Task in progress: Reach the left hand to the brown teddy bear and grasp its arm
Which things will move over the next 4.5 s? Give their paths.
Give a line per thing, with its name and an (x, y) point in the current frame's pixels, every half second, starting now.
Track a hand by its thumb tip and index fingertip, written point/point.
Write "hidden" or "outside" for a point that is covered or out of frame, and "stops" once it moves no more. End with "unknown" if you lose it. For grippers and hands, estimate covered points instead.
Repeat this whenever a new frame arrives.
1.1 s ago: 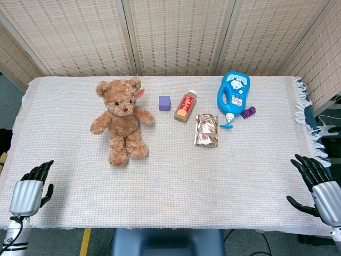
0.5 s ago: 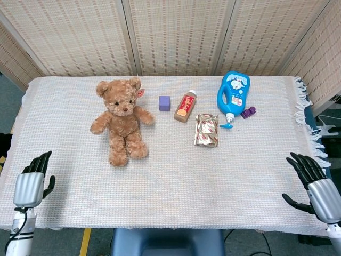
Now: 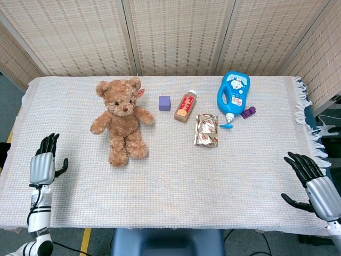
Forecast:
left robot hand: (66, 159)/(59, 134) (84, 139)/(71, 117) (94, 135)/(80, 114) (98, 134)/(88, 119) (99, 134)/(93, 121) (98, 134)/(93, 122) (99, 135)/(93, 124) (99, 136)/(94, 125) (100, 137)/(96, 125) (94, 139)/(87, 122)

